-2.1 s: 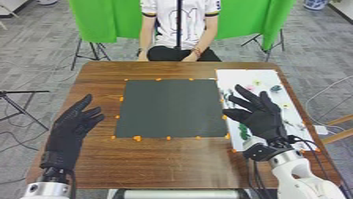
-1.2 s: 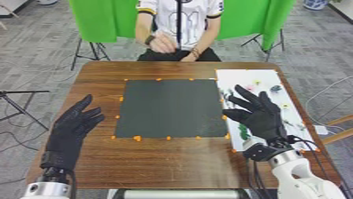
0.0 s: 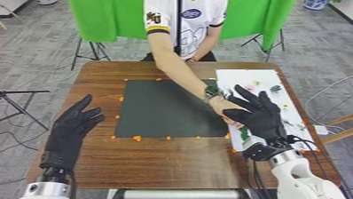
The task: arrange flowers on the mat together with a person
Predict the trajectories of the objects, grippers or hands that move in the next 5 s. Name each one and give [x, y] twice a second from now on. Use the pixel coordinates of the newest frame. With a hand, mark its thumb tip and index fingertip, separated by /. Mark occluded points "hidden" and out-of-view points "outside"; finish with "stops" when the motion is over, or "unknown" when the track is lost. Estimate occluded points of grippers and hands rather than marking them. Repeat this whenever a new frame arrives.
green leafy stem: [244, 128] [179, 105] [162, 112] [145, 119] [141, 120] stops
right robot hand: [223, 112]/[236, 86] [223, 112]/[236, 86] [223, 112]/[236, 86] [223, 112]/[236, 86] [223, 111]/[236, 86] [224, 111]/[236, 86] [224, 110]/[237, 85] [238, 114]/[243, 88] [260, 125]/[254, 111] [291, 124]/[284, 113] [295, 129]/[290, 121]
human hand on the left: [237, 124]/[243, 124] [173, 98]/[178, 97] [160, 104]/[161, 107] [147, 110]/[143, 116] [144, 112]/[138, 116] [147, 92]/[140, 98] [151, 67]/[142, 76] [150, 61]/[145, 66] stops

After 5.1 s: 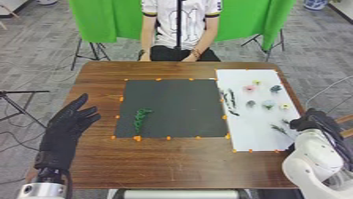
thin branching sprig: [288, 130] [288, 130] [287, 129] [248, 116] [199, 100] [176, 101] [169, 112] [164, 122] stops
left robot hand: [100, 116]/[87, 95] [99, 115]/[85, 94] [97, 114]/[84, 93] [96, 113]/[83, 91] [96, 112]/[82, 89] [98, 108]/[85, 86] [103, 104]/[90, 81] [105, 102]/[92, 79] [100, 108]/[87, 85] [93, 113]/[80, 90] [80, 116]/[62, 93]
right robot hand: [295, 130]/[290, 124] [293, 130]/[289, 124] [292, 130]/[288, 125] [254, 117]/[250, 112] [207, 102]/[203, 96] [182, 102]/[177, 96] [172, 113]/[167, 107] [163, 120]/[158, 114] [164, 112]/[153, 102] [169, 102]/[155, 87] [196, 91]/[196, 67]

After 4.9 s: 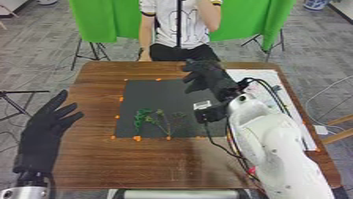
dark V-shaped stem: hidden [229, 102] [229, 102] [209, 110] [201, 115] [200, 118] stops
left robot hand: [83, 114]/[66, 91] [78, 121]/[58, 97] [85, 118]/[66, 94] [85, 118]/[67, 94] [86, 117]/[68, 93] [87, 117]/[69, 93] [87, 117]/[70, 93] [88, 117]/[71, 93] [88, 117]/[71, 93] stops
right robot hand: [185, 91]/[183, 67] [220, 95]/[227, 71] [227, 107]/[238, 83] [229, 107]/[241, 84] [230, 108]/[241, 84] [228, 108]/[238, 85] [227, 108]/[237, 85] [227, 108]/[237, 85] [231, 108]/[239, 86] [249, 109]/[245, 92] [251, 107]/[243, 98]
human hand on the left: [151, 60]/[146, 64] [178, 59]/[178, 62] [228, 96]/[234, 93] [211, 104]/[217, 103] [205, 109]/[208, 111] [205, 114]/[203, 117] [204, 113]/[199, 119] [192, 90]/[185, 95] [146, 55]/[140, 60] [148, 59]/[143, 63] [148, 60]/[144, 64]
human hand on the right: outside outside [185, 55]/[183, 61] [188, 59]/[185, 64] [190, 61]/[186, 65] [190, 61]/[186, 65] [189, 61]/[186, 65] [187, 60]/[184, 64] [183, 59]/[180, 64] stops

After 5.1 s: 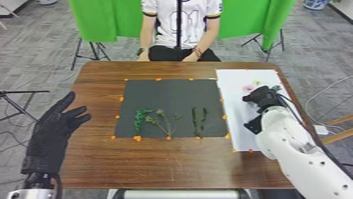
small grey-blue flower: [250, 104] hidden hidden hidden hidden hidden hidden hidden [129, 127] stops
left robot hand: [90, 116]/[74, 92] [91, 115]/[74, 91] [90, 111]/[73, 88] [86, 97]/[66, 71] [88, 87]/[68, 59] [95, 82]/[76, 55] [100, 81]/[82, 53] [93, 89]/[76, 62] [87, 98]/[70, 72] [83, 106]/[66, 82] [87, 108]/[71, 85]
right robot hand: [251, 106]/[243, 99] [249, 109]/[245, 105] [241, 106]/[237, 101] [187, 104]/[183, 99] [149, 107]/[145, 102] [139, 112]/[135, 106] [132, 114]/[126, 107] [133, 101]/[120, 93] [147, 90]/[132, 77] [203, 90]/[207, 64] [227, 112]/[238, 87]
human hand on the left: [148, 60]/[144, 64] [148, 60]/[144, 64] [148, 60]/[144, 64] [148, 60]/[144, 64] [148, 60]/[144, 64] [148, 60]/[144, 64] [148, 60]/[144, 64] outside outside [153, 56]/[150, 60] [185, 51]/[186, 54]
human hand on the right: [184, 59]/[181, 64] [184, 59]/[181, 64] [184, 59]/[181, 64] [184, 59]/[181, 64] [184, 59]/[181, 64] [184, 59]/[181, 64] [184, 59]/[181, 64] outside outside outside [181, 40]/[180, 47]

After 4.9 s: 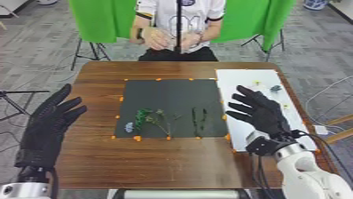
pale blue rose: hidden hidden [251, 80] [215, 87] [154, 98] [143, 101] stops
left robot hand: [86, 108]/[70, 85] [90, 108]/[73, 85] [91, 108]/[74, 85] [92, 109]/[75, 85] [93, 109]/[76, 85] [94, 109]/[78, 86] [94, 110]/[78, 86] [97, 111]/[81, 87] [97, 110]/[81, 87] [97, 109]/[81, 85] [97, 108]/[81, 84]
right robot hand: [226, 113]/[238, 87] [228, 110]/[240, 86] [230, 109]/[242, 84] [230, 108]/[242, 84] [230, 108]/[242, 85] [231, 109]/[242, 85] [252, 109]/[259, 86] [279, 110]/[274, 92] [290, 106]/[284, 92] [287, 108]/[282, 101] [283, 109]/[279, 104]
human hand on the left: [167, 40]/[167, 45] [254, 93]/[264, 90] [252, 91]/[259, 87] [212, 86]/[214, 85] [155, 92]/[149, 97] [138, 61]/[133, 64] [146, 58]/[141, 62] [148, 60]/[143, 64] stops
human hand on the right: [181, 40]/[180, 47] outside outside outside [185, 61]/[181, 65] stops

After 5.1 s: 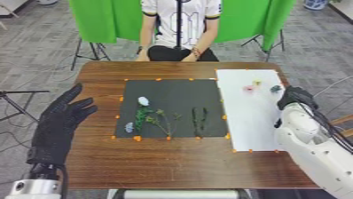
cream white flower: hidden hidden hidden [166, 94] hidden hidden [156, 113] stops
left robot hand: [97, 108]/[81, 84] [91, 109]/[73, 86] [83, 109]/[64, 86] [85, 105]/[66, 81] [88, 104]/[69, 80] [88, 106]/[69, 82] [88, 108]/[70, 83] [86, 111]/[67, 87] [83, 118]/[66, 95] [88, 121]/[72, 96] [88, 121]/[71, 97]
right robot hand: [282, 109]/[278, 104] [266, 103]/[262, 98] [214, 95]/[209, 88] [163, 101]/[159, 94] [153, 111]/[147, 104] [154, 111]/[148, 101] [155, 110]/[148, 98] [152, 105]/[140, 100] [195, 89]/[188, 65] [221, 101]/[227, 77] [221, 111]/[227, 88]
human hand on the left: [148, 60]/[143, 64] [148, 60]/[143, 64] [148, 60]/[143, 64] [148, 60]/[143, 64] [148, 60]/[143, 64] [148, 60]/[143, 64] [148, 60]/[143, 64] [148, 60]/[143, 64] [149, 57]/[144, 62] [167, 55]/[167, 59] [231, 79]/[239, 78]

